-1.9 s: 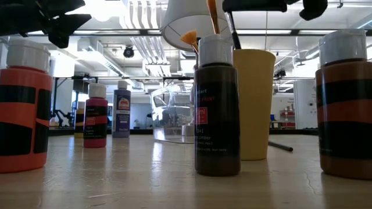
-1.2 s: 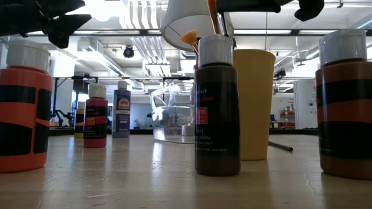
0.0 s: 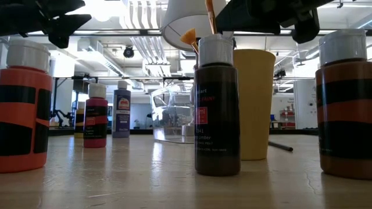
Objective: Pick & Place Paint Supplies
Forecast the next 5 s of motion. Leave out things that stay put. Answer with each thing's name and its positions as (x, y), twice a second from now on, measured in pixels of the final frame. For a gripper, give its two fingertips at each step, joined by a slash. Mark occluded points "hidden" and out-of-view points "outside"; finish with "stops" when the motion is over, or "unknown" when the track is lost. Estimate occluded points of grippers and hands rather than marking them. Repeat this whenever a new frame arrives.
flat orange-bristled paintbrush: (219, 55) (217, 59) (215, 66) (213, 69) (212, 74) (212, 70) (211, 62) stops
robot's right gripper: (213, 29)/(213, 29) (213, 29)/(213, 30) (212, 30)/(213, 31) (211, 28)/(211, 28) (208, 29)/(208, 30) (213, 22)/(213, 22) (212, 21)/(213, 22) outside/(218, 5) outside (253, 32)/(262, 41) (271, 71)/(283, 76)

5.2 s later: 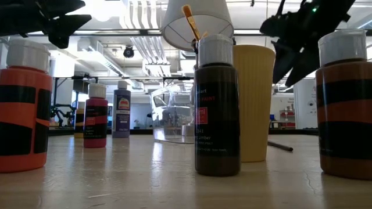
black-handled paintbrush: (267, 142) (267, 142) (267, 142) (267, 142) (267, 142) (267, 142) (267, 142) (279, 142) (282, 135) (282, 127) (282, 119)
robot's right gripper: (272, 84)/(285, 88) (264, 102)/(280, 105) (259, 125)/(276, 125) (253, 132)/(267, 132) (248, 132)/(265, 132) (250, 141)/(265, 142) (255, 142)/(265, 143) (261, 144)/(263, 144) (262, 144)/(262, 144) (259, 131)/(259, 131) (257, 115)/(257, 115)

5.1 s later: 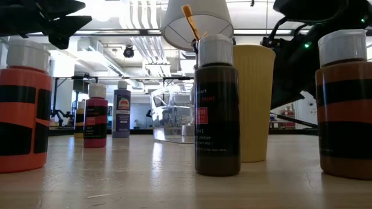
black-handled paintbrush: (282, 117) (278, 104) (269, 63) (259, 23) hidden hidden hidden hidden (243, 3) (240, 2) (231, 7)
robot's right gripper: (257, 112)/(257, 112) (250, 93)/(250, 93) (234, 45)/(234, 45) outside outside outside outside outside outside outside outside

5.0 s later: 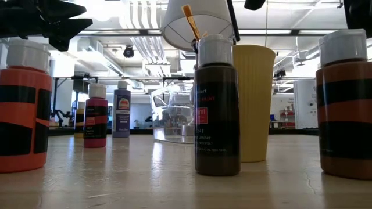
black-handled paintbrush: (231, 7) (227, 7) (224, 10) (220, 18) (218, 28) (217, 43) (216, 60) hidden hidden hidden hidden
robot's left gripper: (92, 25)/(88, 15) (92, 25)/(88, 14) (92, 25)/(88, 14) (92, 25)/(88, 15) (92, 25)/(88, 14) (92, 25)/(88, 15) (92, 25)/(88, 15) (92, 25)/(88, 15) (92, 25)/(88, 15) (93, 27)/(88, 17) (94, 35)/(90, 26)
robot's right gripper: outside outside outside outside outside (187, 5)/(187, 5) (185, 26)/(185, 26) (184, 34)/(186, 42) outside/(199, 9) outside outside

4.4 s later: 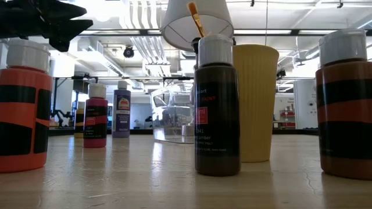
robot's left gripper: (93, 26)/(88, 16) (94, 34)/(89, 25) (94, 36)/(90, 27) (94, 36)/(90, 27) (94, 36)/(90, 27) (94, 36)/(90, 27) (94, 36)/(90, 27) (94, 36)/(88, 25) (67, 23)/(41, 6) (79, 1)/outside (96, 5)/outside
robot's right gripper: outside outside outside/(290, 3) outside outside outside outside outside outside outside outside

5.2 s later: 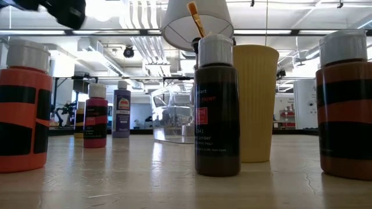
pink box: hidden hidden hidden hidden hidden hidden hidden hidden hidden (369, 45) (285, 26)
robot's left gripper: outside outside (56, 3)/outside (56, 8)/outside (61, 17)/(43, 4) stops

